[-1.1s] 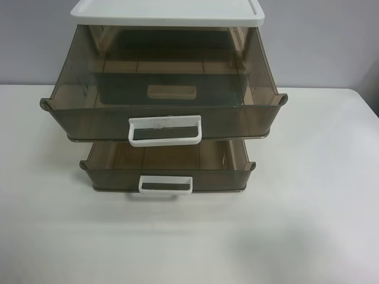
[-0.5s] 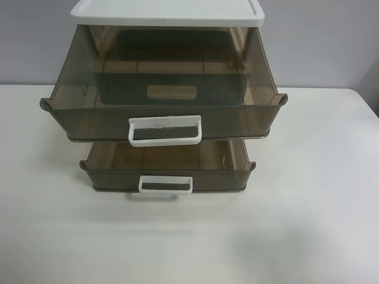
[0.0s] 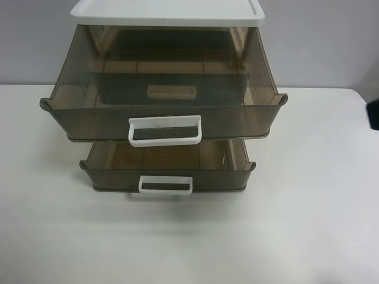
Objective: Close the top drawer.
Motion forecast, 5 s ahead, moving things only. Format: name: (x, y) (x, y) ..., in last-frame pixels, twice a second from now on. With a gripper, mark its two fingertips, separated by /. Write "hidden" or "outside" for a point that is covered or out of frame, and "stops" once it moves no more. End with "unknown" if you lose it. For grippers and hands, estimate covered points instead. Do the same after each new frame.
translucent brown drawer with white handle: (164, 85) (164, 85) (164, 85) (164, 85) (164, 76) (164, 60) (166, 50) (168, 46) stops
black robot gripper: outside (242, 114)/(251, 124) (182, 161)/(183, 170) (176, 142)/(175, 150) (169, 113)/(167, 120) (164, 79)/(162, 86) (167, 58)/(165, 64) (171, 48)/(169, 54) (183, 27)/(180, 33) outside outside

